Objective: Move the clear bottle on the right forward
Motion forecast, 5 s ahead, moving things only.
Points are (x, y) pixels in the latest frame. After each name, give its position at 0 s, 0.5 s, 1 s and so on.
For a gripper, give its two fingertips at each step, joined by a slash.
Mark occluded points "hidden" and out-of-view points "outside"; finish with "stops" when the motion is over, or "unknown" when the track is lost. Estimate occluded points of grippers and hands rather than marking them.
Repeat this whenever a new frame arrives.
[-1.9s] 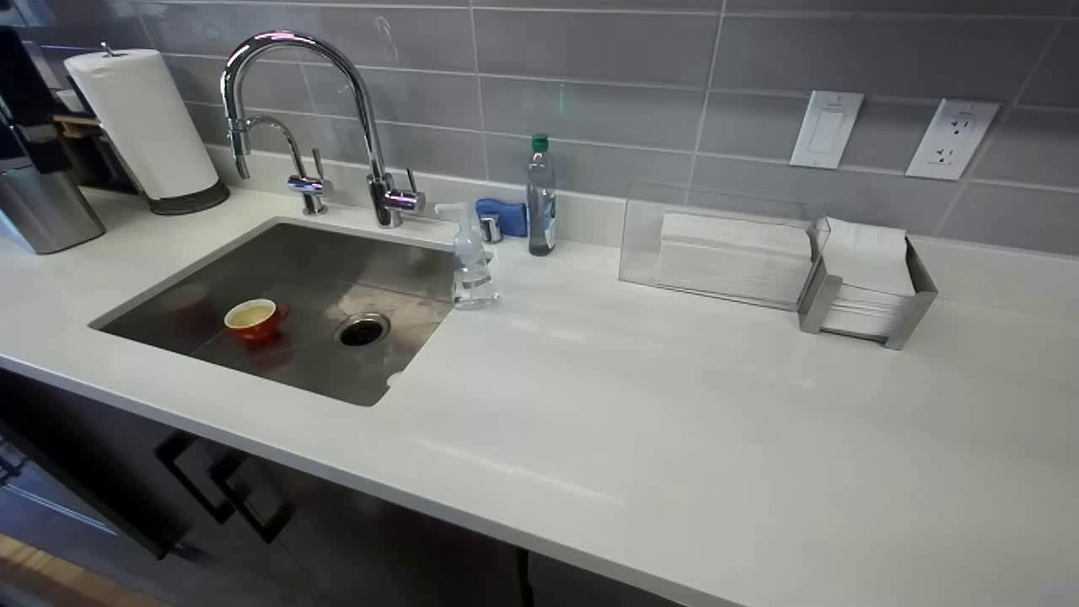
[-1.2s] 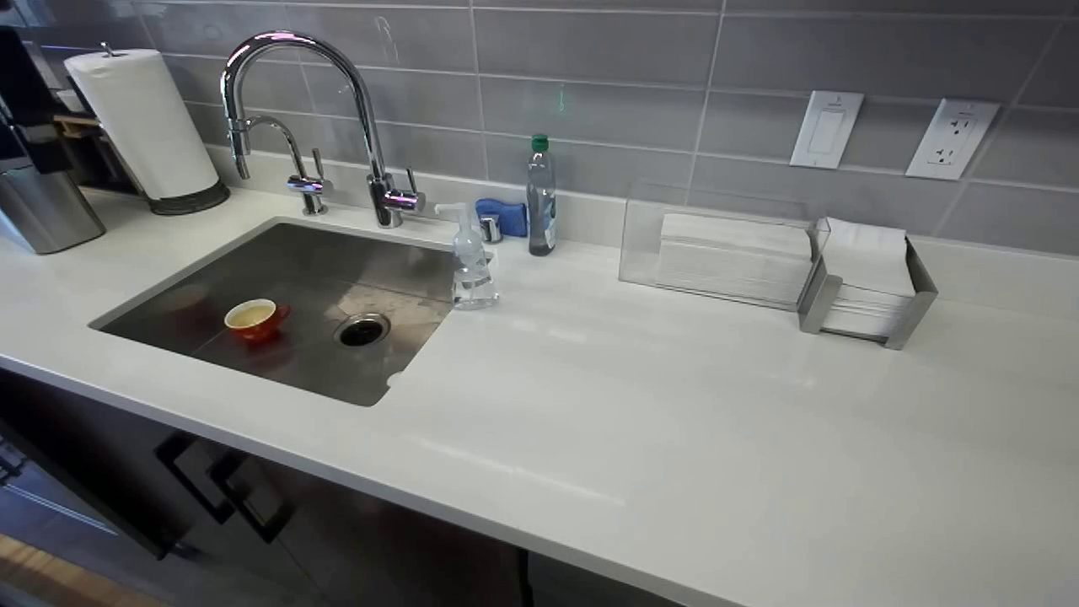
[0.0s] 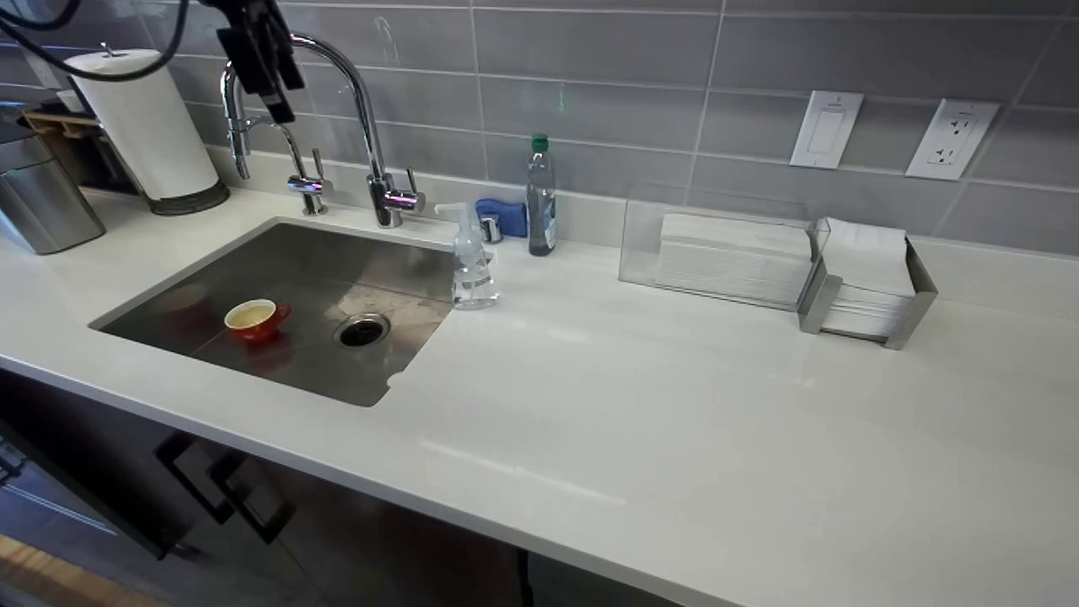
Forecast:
gripper: (289, 122)/(297, 92) (367, 142)/(383, 112) (393, 154)/(408, 125) (392, 154)/(406, 126) (425, 169)/(436, 143) (448, 192)/(458, 171) (463, 213)/(471, 194) (471, 226)/(474, 218) (458, 223)/(467, 209) (452, 219)/(470, 199) (452, 222)/(486, 201)

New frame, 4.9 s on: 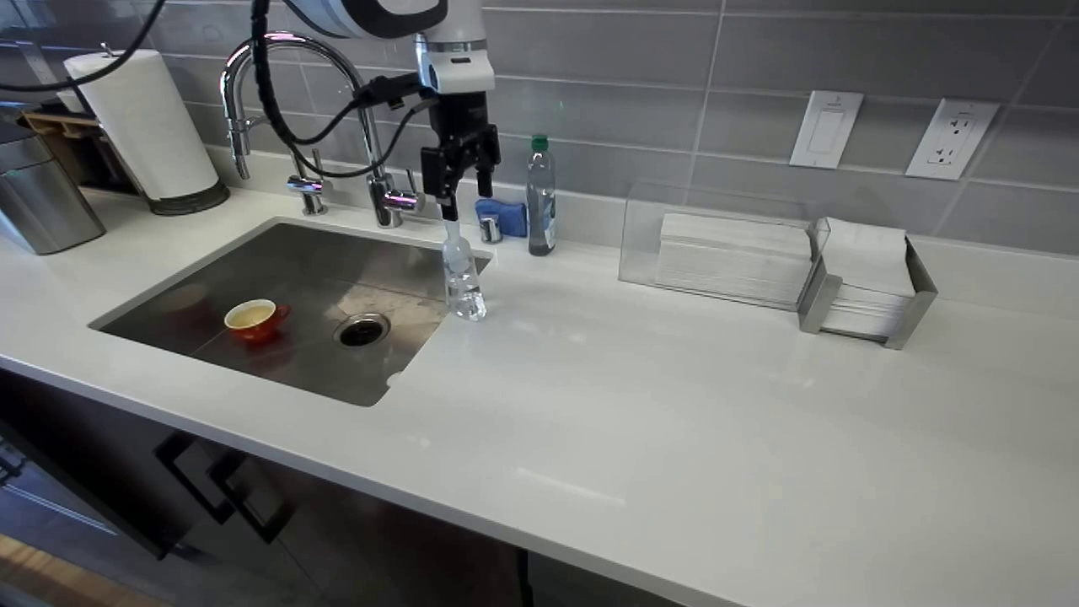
clear pump soap bottle: (460, 271) (460, 271) (460, 271) (464, 269) (467, 267) (464, 259) (444, 234) (434, 213) (442, 208) (449, 206) (458, 210)
gripper: (455, 220)/(486, 198) (427, 229)/(470, 209) (433, 231)/(478, 208) (441, 233)/(486, 209) (450, 236)/(475, 223) (455, 233)/(467, 226) (427, 199)/(435, 192) (426, 168)/(429, 163) (436, 169)/(435, 164) (436, 168)/(436, 163) (447, 180)/(444, 176)

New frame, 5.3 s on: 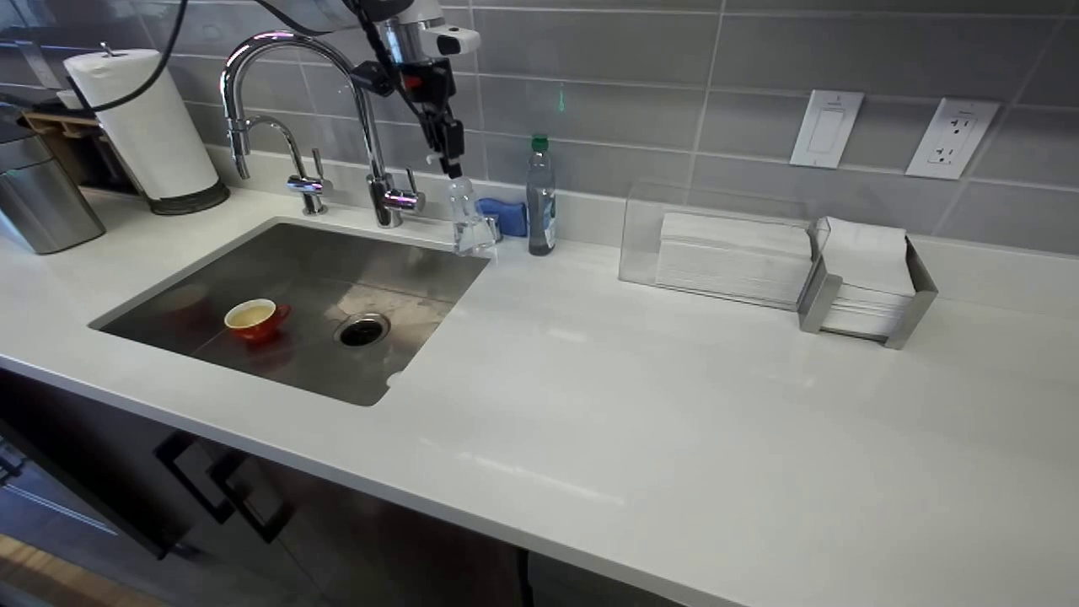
clear pump soap bottle: (467, 212) (478, 207) (489, 208) (495, 216) stops
gripper: (458, 178)/(453, 175) (473, 172)/(466, 170) (484, 175)/(476, 173) (491, 181)/(483, 179) (496, 184)/(486, 181) (506, 174)/(478, 167) (491, 169)/(466, 162) (479, 165)/(453, 159) (472, 158)/(433, 149) (446, 158)/(404, 138) (416, 172)/(370, 148)

